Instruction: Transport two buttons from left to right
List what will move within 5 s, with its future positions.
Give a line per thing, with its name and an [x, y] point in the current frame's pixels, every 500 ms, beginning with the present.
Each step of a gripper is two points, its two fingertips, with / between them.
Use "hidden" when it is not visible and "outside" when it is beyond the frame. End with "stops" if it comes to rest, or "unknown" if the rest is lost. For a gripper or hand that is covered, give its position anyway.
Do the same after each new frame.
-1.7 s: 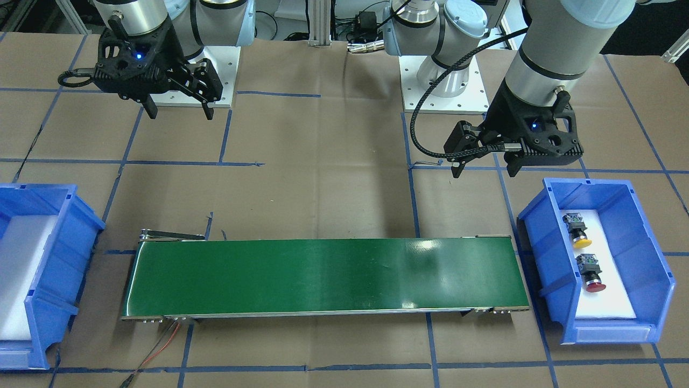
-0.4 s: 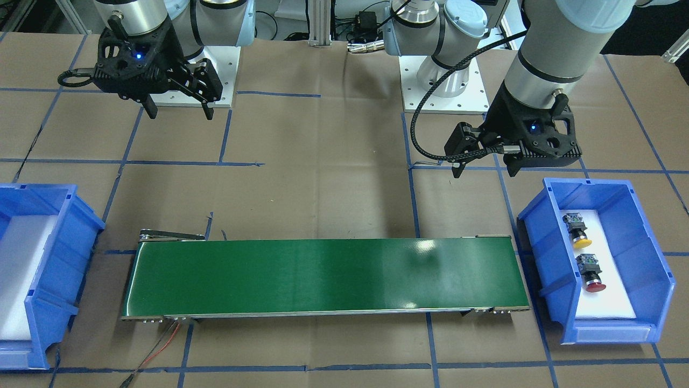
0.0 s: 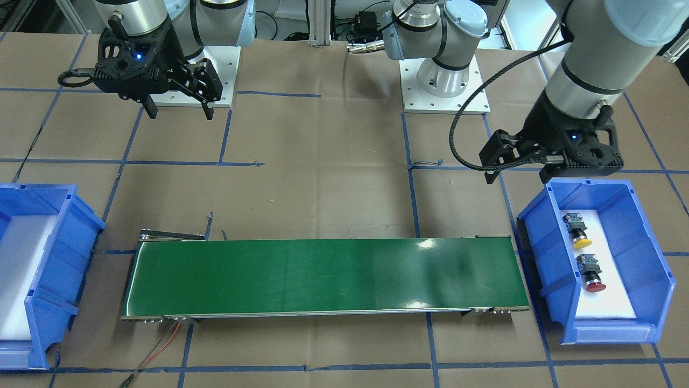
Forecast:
yellow push button: [577, 230] [577, 230] [577, 230] [577, 230] [577, 230] [577, 230] [580, 229] [590, 226] [600, 222] [584, 224] [566, 226]
robot's left gripper: [541, 180]/[491, 181] [620, 182]/[574, 182] [649, 179]/[608, 179] [627, 195]/[589, 195] [610, 210]/[573, 210] [599, 220]/[564, 220] [587, 227]/[555, 227] [579, 230]/[561, 230] [597, 225]/[581, 226] [627, 210]/[609, 210] [626, 215]/[607, 214]

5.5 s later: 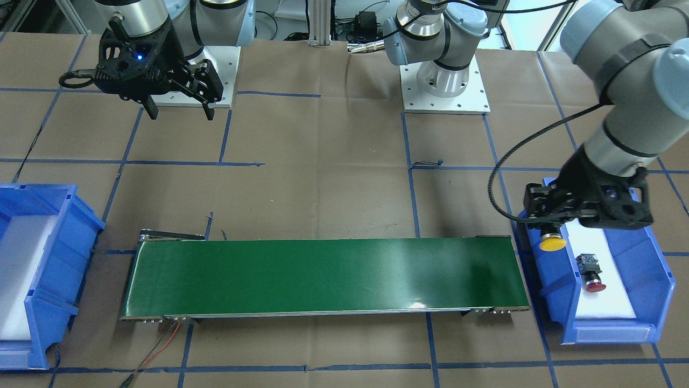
yellow push button: [549, 228] [506, 240] [472, 255] [461, 269] [451, 267] [441, 266] [430, 265] [419, 266] [408, 266] [397, 267] [387, 267]
robot's left gripper: [554, 226]/[533, 225] [492, 228]/[472, 228] [476, 252]/[458, 252] [467, 263]/[450, 263] [481, 254]/[443, 254] [501, 218]/[457, 217] [515, 194]/[467, 193] [559, 207]/[512, 205] [629, 217]/[583, 212] [651, 231]/[607, 226] [638, 255]/[597, 251]

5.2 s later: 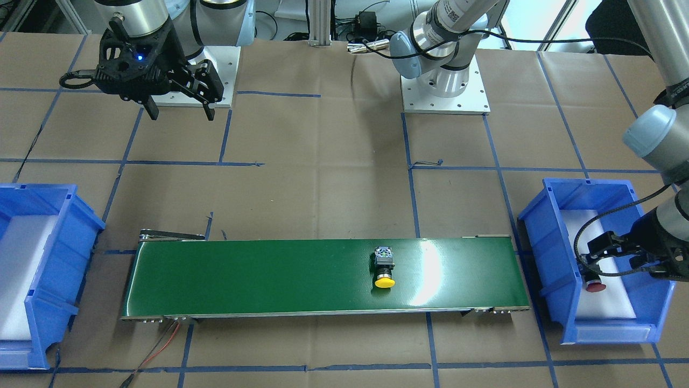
yellow push button: [383, 267] [374, 267] [364, 267] [354, 267] [344, 268] [334, 268] [324, 268] [313, 268] [303, 268] [293, 268] [283, 269]
red push button: [590, 273] [593, 273] [595, 273] [601, 270] [630, 244] [616, 230] [579, 228] [536, 243] [493, 259] [484, 263] [474, 264]
robot's left gripper: [630, 264]/[590, 260] [611, 272]/[573, 269] [607, 274]/[574, 271] [607, 275]/[589, 273] [637, 253]/[617, 252] [642, 220]/[621, 218] [575, 227]/[554, 227] [517, 238]/[496, 239] [500, 257]/[481, 257] [494, 263]/[475, 263] [523, 263]/[480, 263]

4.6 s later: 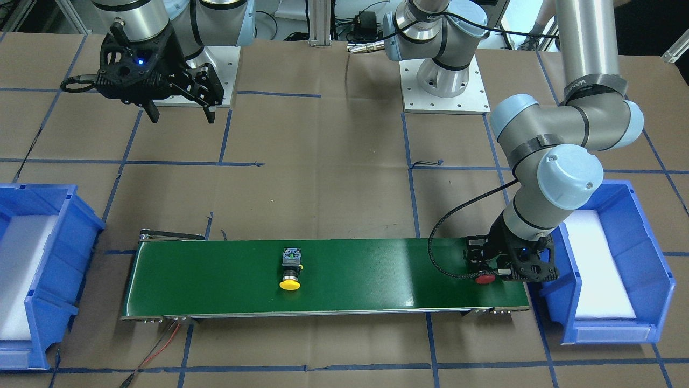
yellow push button: [291, 268] [280, 269] [271, 269] [262, 269] [253, 269] [244, 269] [234, 270] [225, 270] [215, 271] [200, 270] [186, 267]
red push button: [482, 264] [472, 264] [463, 264] [454, 264] [446, 264] [438, 265] [429, 265] [419, 265] [409, 265] [400, 265] [390, 265]
robot's left gripper: [496, 264]/[475, 264] [529, 258]/[484, 258] [529, 211]/[480, 211] [505, 174]/[455, 174] [499, 168]/[449, 168] stops
robot's right gripper: [211, 121]/[160, 120] [211, 121]/[160, 120] [207, 128]/[156, 127] [208, 162]/[158, 160] [210, 202]/[159, 201] [219, 242]/[171, 241] [228, 259]/[181, 259] [233, 269]/[188, 269] [234, 273]/[191, 273] [220, 273]/[201, 273] [172, 275]/[153, 275]

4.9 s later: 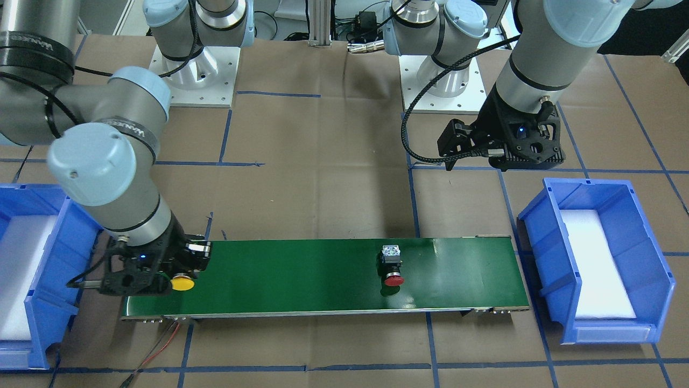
yellow push button: [186, 267] hidden hidden hidden hidden [34, 239] stops
red push button: [392, 265] [382, 266] [372, 266] [361, 266] [350, 266] [339, 266] [328, 266] [317, 267] [306, 267] [295, 267] [284, 267]
robot's right gripper: [192, 273]/[173, 273] [46, 278]/[24, 278] outside [5, 253]/outside [29, 248]/[13, 248] [41, 242]/[26, 242] [46, 243]/[8, 243] [5, 245]/outside outside [47, 228]/outside [154, 220]/[100, 212]

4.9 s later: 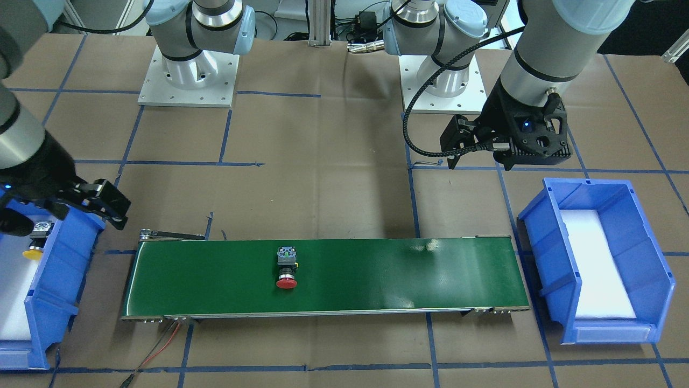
red push button: [286, 267] [274, 268] [262, 268] [251, 268] [239, 268] [228, 269] [216, 269] [206, 270] [197, 272] [192, 273] hidden
robot's right gripper: [128, 222]/[74, 214] [196, 220]/[143, 214] [202, 224]/[151, 218] [205, 232]/[155, 226] [209, 248]/[160, 243] [216, 264]/[171, 259] [221, 269]/[177, 265] [226, 267]/[184, 262] [214, 266]/[193, 263] [189, 268]/[169, 266] [60, 271]/[35, 272]

